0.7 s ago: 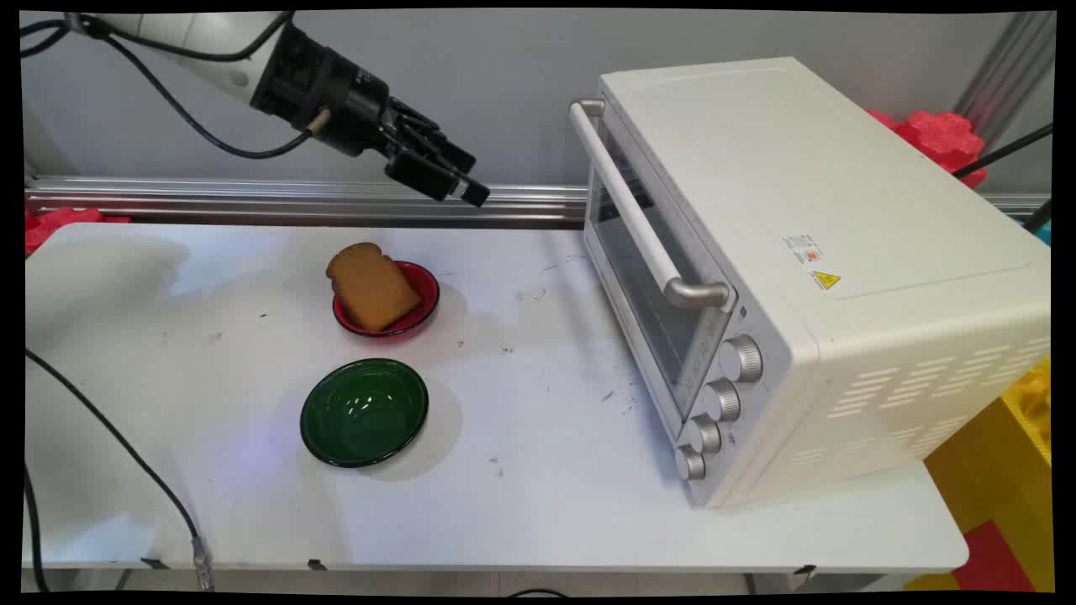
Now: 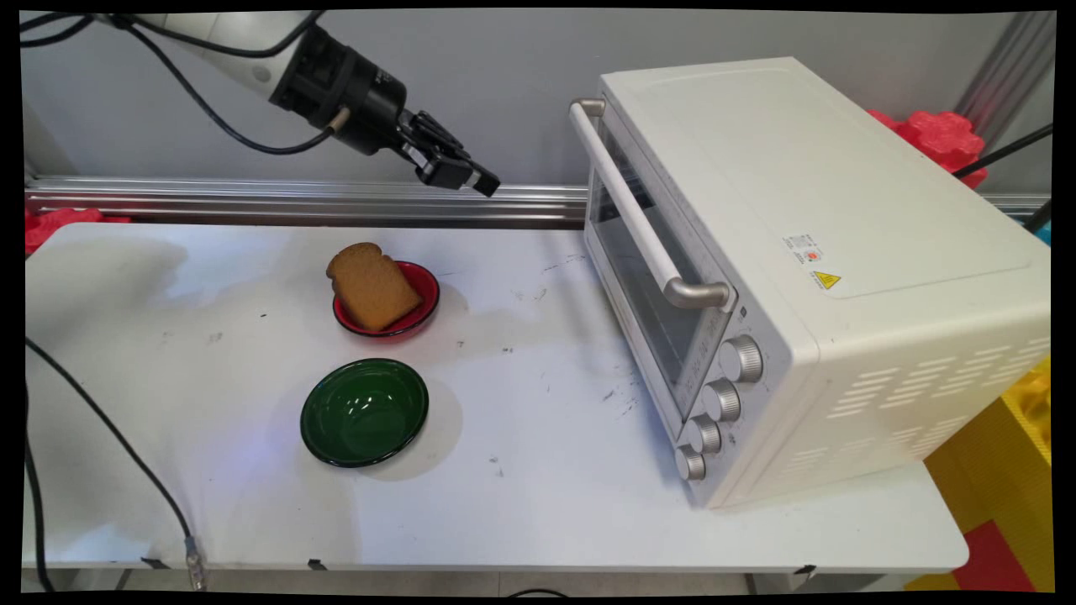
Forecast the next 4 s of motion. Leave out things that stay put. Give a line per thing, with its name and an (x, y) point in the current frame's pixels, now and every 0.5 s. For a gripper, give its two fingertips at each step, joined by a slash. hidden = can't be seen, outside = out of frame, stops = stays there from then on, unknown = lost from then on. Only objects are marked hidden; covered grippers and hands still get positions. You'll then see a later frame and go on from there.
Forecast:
oven glass door with handle: (649, 262) (649, 262) (649, 262) (649, 262) (649, 262) (642, 263) (619, 270) (594, 280) (572, 291)
black robot gripper: (489, 192)/(496, 183) (538, 177)/(545, 168) (586, 162)/(594, 154) (616, 165)/(625, 156) (635, 179)/(643, 171) (634, 199)/(643, 191) (597, 221)/(607, 213) (554, 242)/(564, 233) (513, 261)/(523, 252)

